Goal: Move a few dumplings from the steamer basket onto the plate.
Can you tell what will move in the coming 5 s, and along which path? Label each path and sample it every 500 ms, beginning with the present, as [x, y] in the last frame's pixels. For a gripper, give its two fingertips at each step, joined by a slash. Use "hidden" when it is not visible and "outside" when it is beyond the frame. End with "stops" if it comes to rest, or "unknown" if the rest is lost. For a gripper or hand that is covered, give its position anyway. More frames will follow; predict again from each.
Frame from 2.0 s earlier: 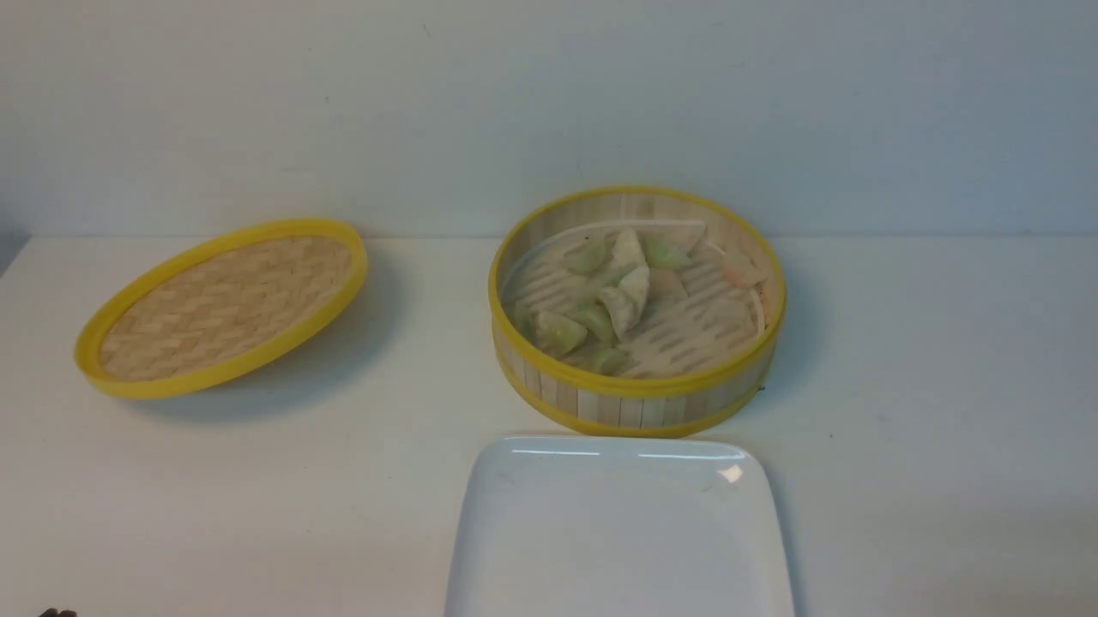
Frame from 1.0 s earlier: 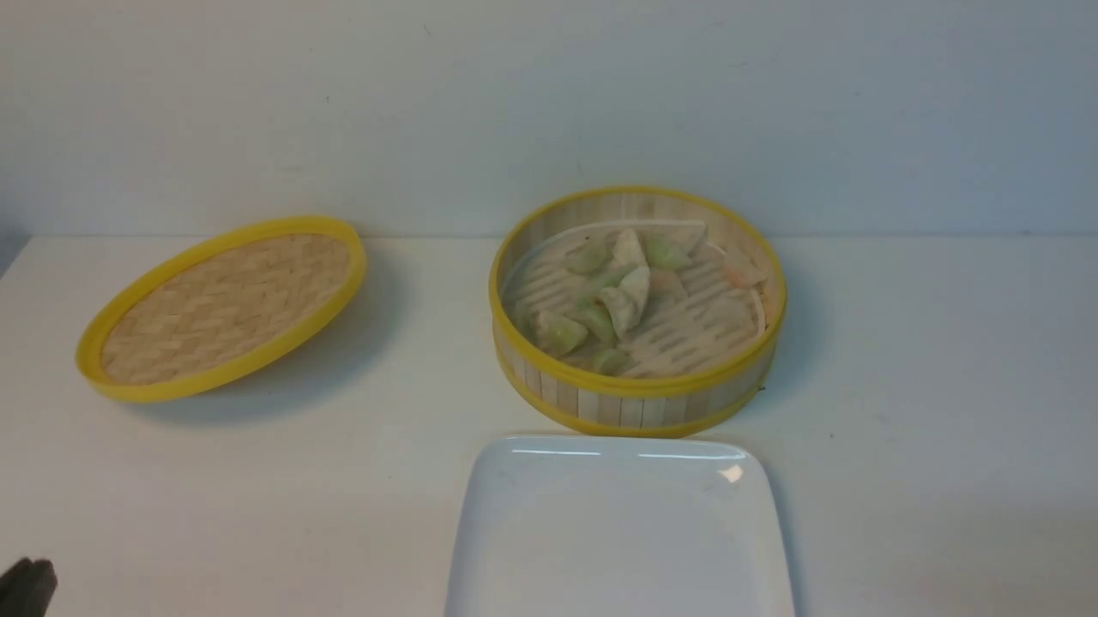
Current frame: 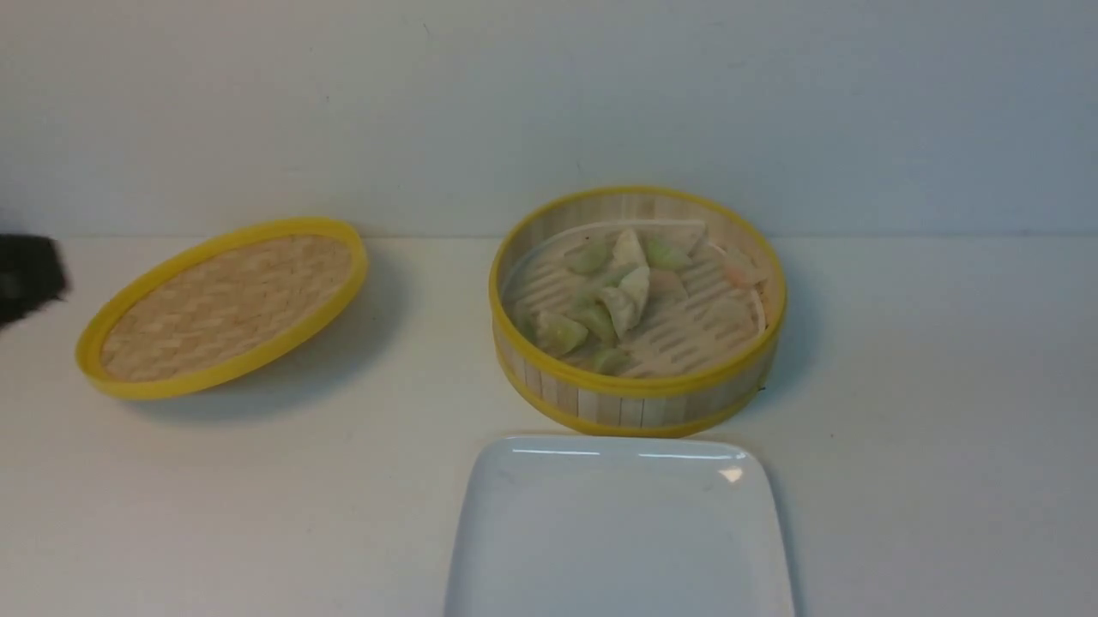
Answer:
green dumpling: [558, 333] [558, 333] [558, 333] hidden hidden hidden [606, 547] [659, 598] [643, 600] stops
robot's left gripper: [58, 264]/[58, 264] [427, 313]/[427, 313] [578, 298]/[587, 304] [563, 315]/[598, 346] [563, 317]/[582, 332] [554, 263]/[578, 279] [585, 545]/[607, 569] [614, 495]/[660, 532] [528, 382]/[528, 382] [374, 455]/[374, 455] [326, 501]/[326, 501]
robot's right gripper: outside outside outside outside outside outside outside [1086, 461]/[1086, 461] [848, 276]/[849, 276] [686, 273]/[715, 260] [653, 300]/[688, 284]

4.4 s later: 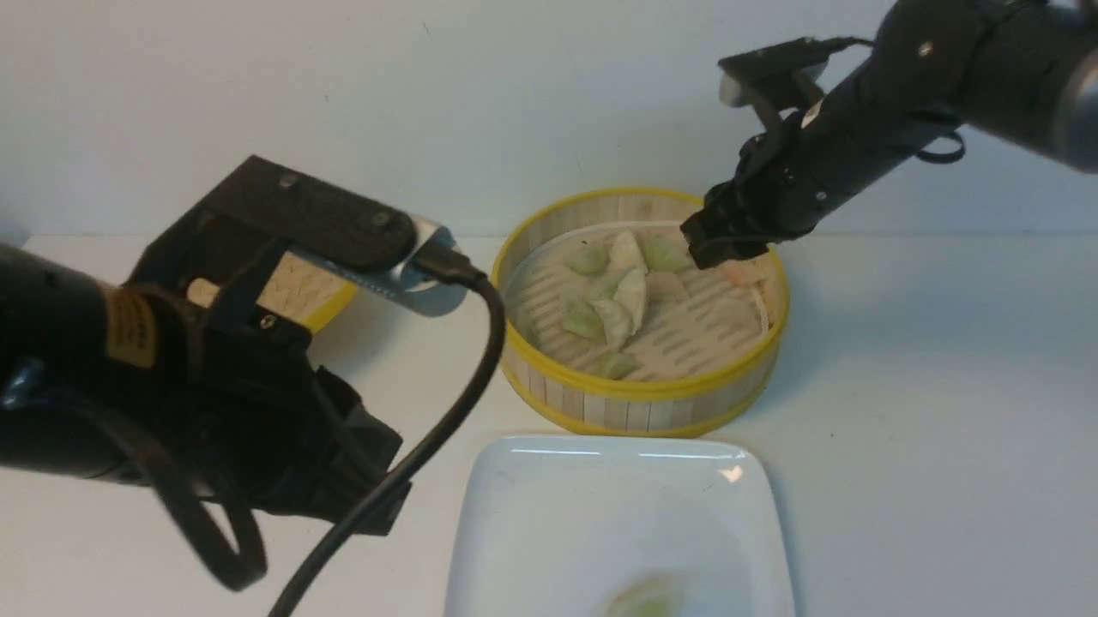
pink dumpling: [664, 284] hidden hidden [729, 135] [687, 368] [654, 554] stops
white dumpling: [729, 314] [729, 314] [729, 314] [729, 314] [729, 314] [729, 314] [729, 314] [729, 314] [723, 297] [717, 281] [705, 270]
robot's left gripper: [390, 454]/[390, 454] [332, 493]/[332, 493] [308, 506]/[308, 506] [334, 456]/[334, 456] [341, 445]/[341, 445] [353, 451]/[353, 451] [359, 458]/[359, 458] [347, 487]/[347, 487] stops
robot's right gripper: [700, 256]/[720, 248] [657, 303]/[692, 287] [672, 283]/[684, 278] [748, 161]/[764, 156] [672, 541]/[687, 530] [629, 530]/[677, 495] [688, 241]/[745, 214] [701, 310]/[750, 285] [706, 291]/[756, 270] [700, 318]/[743, 299] [713, 227]/[729, 222]

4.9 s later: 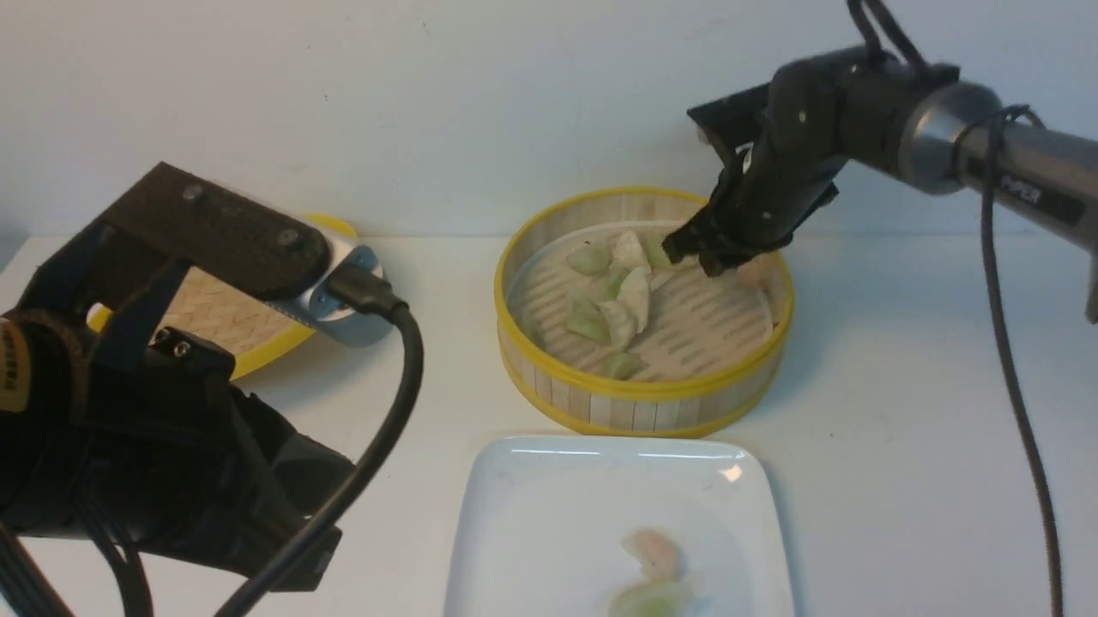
white dumpling: [712, 267] [679, 281] [637, 334] [578, 509] [594, 536] stops
robot's left gripper: [339, 483]/[339, 483] [342, 478]/[342, 478] [340, 481]/[340, 481] [339, 480]/[339, 480] [339, 480]/[339, 480] [339, 481]/[339, 481] [389, 471]/[389, 471] [377, 427]/[377, 427] [100, 506]/[100, 506] [26, 522]/[26, 522] [82, 540]/[82, 540]
robot's right gripper: [713, 264]/[726, 259] [709, 186]/[725, 181] [607, 330]/[623, 322] [565, 500]/[579, 491] [557, 459]/[608, 431] [784, 187]/[803, 182] outside outside stops

